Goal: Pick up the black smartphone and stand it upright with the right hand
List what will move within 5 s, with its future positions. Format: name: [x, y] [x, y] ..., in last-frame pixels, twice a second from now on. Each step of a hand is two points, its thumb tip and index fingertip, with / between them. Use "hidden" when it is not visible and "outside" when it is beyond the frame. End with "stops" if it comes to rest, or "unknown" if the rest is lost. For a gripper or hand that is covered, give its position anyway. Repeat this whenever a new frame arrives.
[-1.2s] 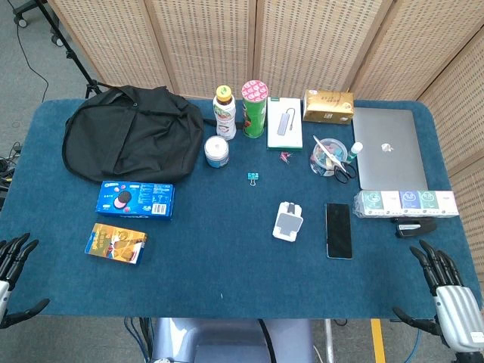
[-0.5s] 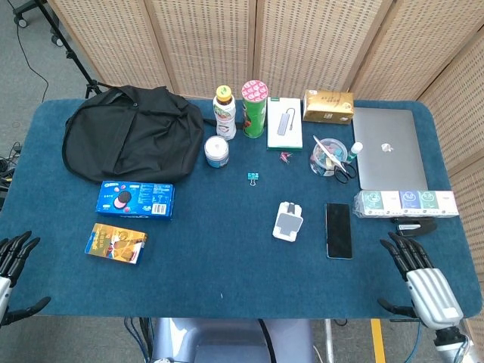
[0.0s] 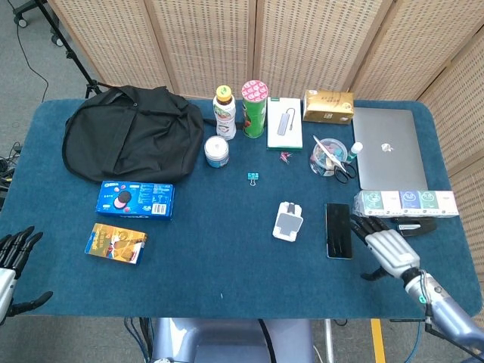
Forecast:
black smartphone: [339, 231] [339, 231] [339, 231] [339, 231] [340, 233] [346, 245] [352, 252] [358, 257] [358, 264] stops
long multipack of tissues: [406, 204] [406, 204] [406, 204] [406, 204] [406, 204] [408, 204] [419, 204] [427, 205] stops
black stapler: [414, 227] [414, 227] [414, 227] [414, 227] [414, 227] [415, 227] [417, 230] [420, 233] stops
right robot hand: [361, 276]/[350, 225] [363, 258]/[343, 214] [357, 248]/[330, 209] [345, 242]/[319, 207] [345, 243]/[321, 206] [362, 254]/[338, 217] [377, 266]/[356, 226] [390, 276]/[368, 235] [384, 281]/[359, 234] [374, 282]/[346, 240] [370, 283]/[343, 244]

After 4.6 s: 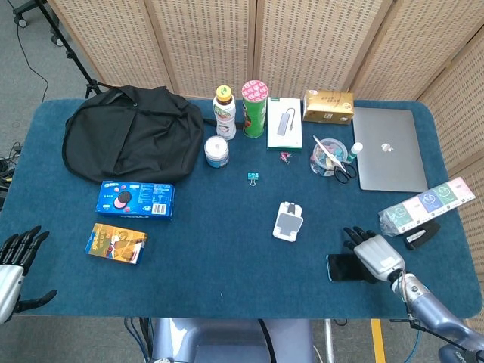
black smartphone: [358, 267] [357, 267] [355, 264] [348, 256] [324, 226] [299, 215] [295, 219] [295, 225] [294, 225] [291, 222] [290, 221]
right robot hand: [372, 282]/[344, 243] [369, 283]/[343, 245] [365, 283]/[341, 246] [357, 274]/[334, 240] [348, 231]/[303, 222] [318, 218]/[275, 219] [311, 221]/[272, 219] [312, 224]/[276, 218] [312, 224]/[278, 217] [313, 224]/[276, 214] [313, 225]/[273, 213]

